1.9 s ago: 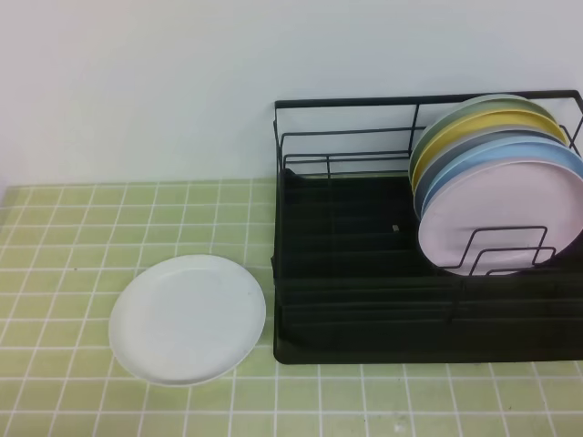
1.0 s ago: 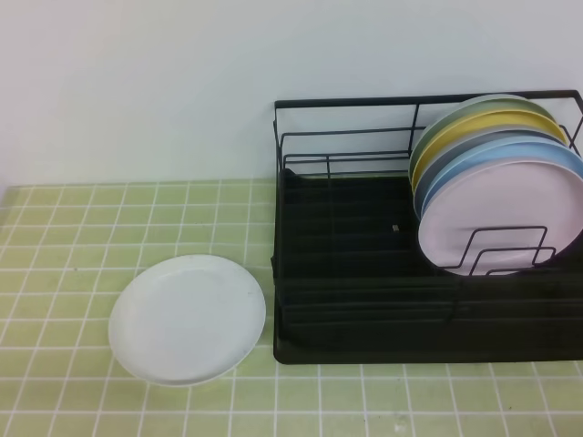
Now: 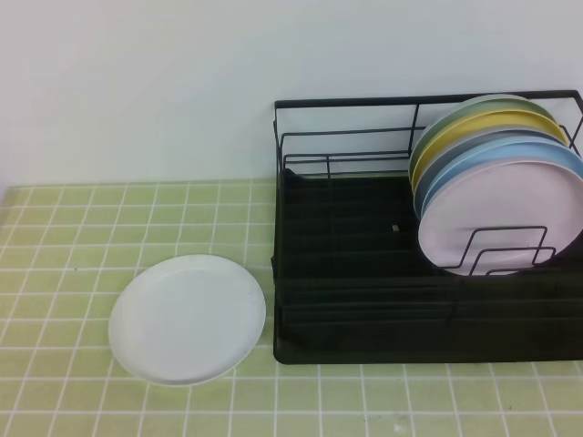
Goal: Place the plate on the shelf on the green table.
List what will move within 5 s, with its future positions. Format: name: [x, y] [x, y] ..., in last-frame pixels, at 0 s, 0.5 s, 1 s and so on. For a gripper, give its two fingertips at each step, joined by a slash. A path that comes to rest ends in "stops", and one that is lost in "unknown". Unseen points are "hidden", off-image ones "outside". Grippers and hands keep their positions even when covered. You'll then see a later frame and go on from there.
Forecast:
left gripper: outside outside outside outside outside outside outside [86, 314]/[89, 330] [122, 270]/[121, 297] [134, 289]/[129, 316] [136, 292]/[130, 318]

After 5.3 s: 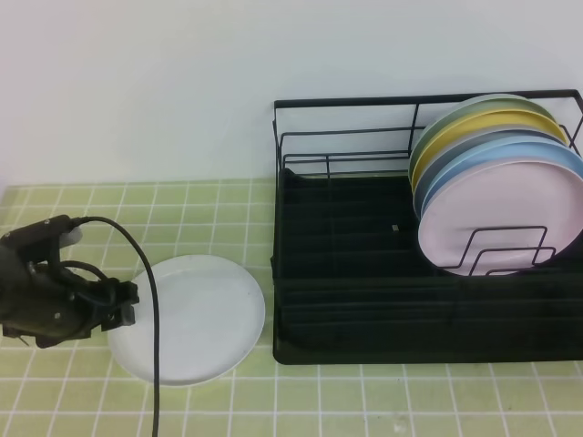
white plate: [188, 320] [188, 320] [188, 320] [187, 320] [184, 311] [169, 266] [121, 141] [116, 68] [206, 88] [311, 130] [360, 177]
left gripper: [137, 293]/[131, 319] [139, 299]/[127, 328] [140, 299]/[124, 330] [141, 300]/[121, 332] [137, 288]/[116, 318] [128, 266]/[108, 289] outside outside [61, 75]/[48, 52] [145, 66]/[129, 35] [208, 84]/[191, 55]

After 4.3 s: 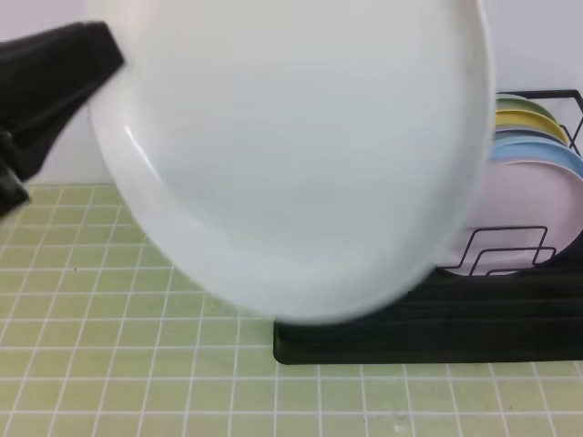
white plate: [291, 111] [340, 158] [389, 206] [496, 191] [537, 218] [536, 220] [538, 201] [541, 178] [544, 154] [531, 175] [527, 194]
left gripper: [120, 58]/[104, 27] [183, 76]/[166, 47] [246, 95]/[229, 66] [355, 64]/[343, 37] [395, 78]/[383, 51] [404, 91]/[386, 53] [349, 127]/[332, 91] [277, 168]/[263, 138] [205, 208]/[194, 185] [202, 245]/[192, 226] [203, 250]/[193, 232]
right gripper: outside outside outside outside outside outside outside outside outside [567, 132]/[571, 108] [557, 152]/[561, 129]

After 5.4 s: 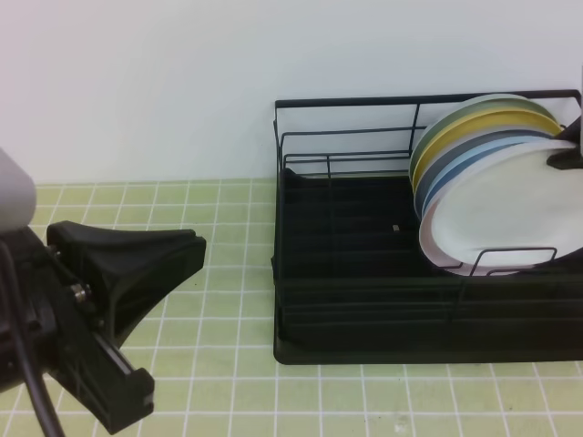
white plate: [519, 203] [510, 225] [504, 238] stops
left gripper: [204, 250]/[193, 232] [191, 215]/[179, 196] [157, 155]/[144, 136] [97, 94]/[79, 73] [63, 168]/[44, 150] [62, 254]/[44, 242] [68, 260]/[50, 249] [71, 264]/[54, 253] stops
right gripper: [547, 161]/[553, 138] [560, 149]/[566, 112] [567, 142]/[574, 96] outside outside outside outside outside outside outside outside

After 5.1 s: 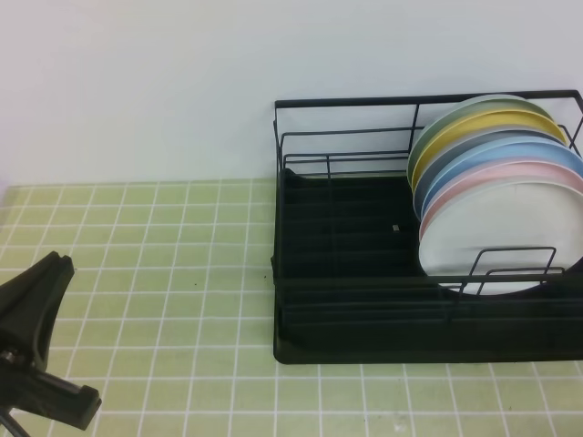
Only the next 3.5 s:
left gripper: [71, 264]/[54, 253] [63, 267]/[46, 256] outside outside [2, 292]/[0, 288] outside outside outside

